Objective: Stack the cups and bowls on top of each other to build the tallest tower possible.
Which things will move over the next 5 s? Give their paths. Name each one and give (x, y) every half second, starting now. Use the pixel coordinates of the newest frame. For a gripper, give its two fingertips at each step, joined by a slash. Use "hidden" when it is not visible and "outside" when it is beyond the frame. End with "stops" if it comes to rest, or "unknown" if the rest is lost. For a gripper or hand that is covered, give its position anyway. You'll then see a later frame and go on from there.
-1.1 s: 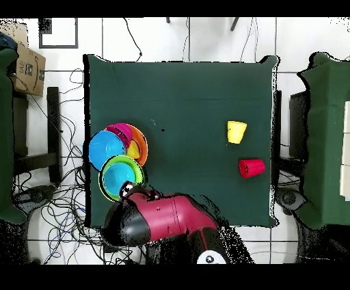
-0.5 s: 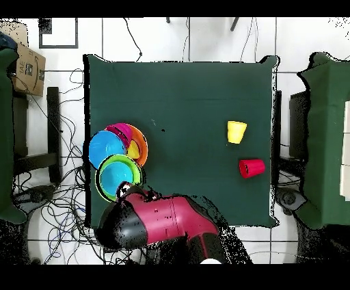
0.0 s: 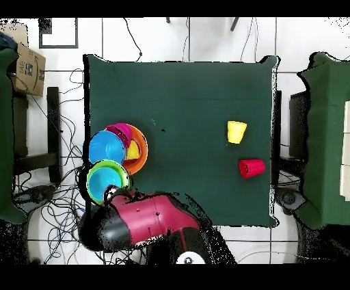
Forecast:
green bowl: (108, 182) (94, 183) (98, 178) (105, 172) (109, 167) (114, 165) (118, 167) (124, 167) (128, 165) (123, 166) (120, 168)
small light blue bowl: (105, 183) (92, 185) (95, 180) (102, 173) (109, 166) (113, 165) (117, 166) (124, 167) (129, 168) (124, 170) (119, 170)
large blue bowl: (107, 152) (107, 152) (107, 152) (109, 160) (113, 164) (115, 164) (119, 166) (124, 165) (127, 163) (123, 164) (121, 166)
small magenta bowl: (118, 136) (118, 136) (118, 136) (121, 136) (122, 136) (121, 136) (117, 137) (113, 137) (112, 138) stops
gripper: (128, 187)/(128, 187) (115, 187)/(115, 187) (117, 183)/(117, 183) (123, 180)/(123, 180) (127, 177)/(127, 177) (133, 171)/(133, 171) (140, 165)/(141, 166) (143, 162)/(153, 166) (146, 159)/(155, 163) (138, 157)/(148, 160) (126, 149)/(137, 153)

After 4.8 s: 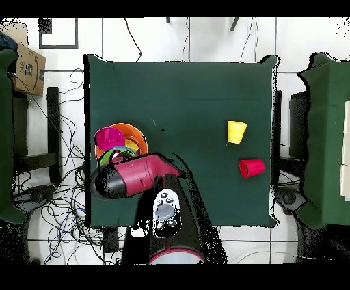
gripper: (128, 152)/(139, 155) (129, 148)/(140, 152) (141, 143)/(152, 148) (139, 145)/(150, 151) (155, 128)/(166, 136) (183, 120)/(194, 126) (185, 124)/(195, 129) (178, 125)/(188, 129) (181, 119)/(191, 123) (184, 113)/(194, 118) (193, 109)/(203, 114)

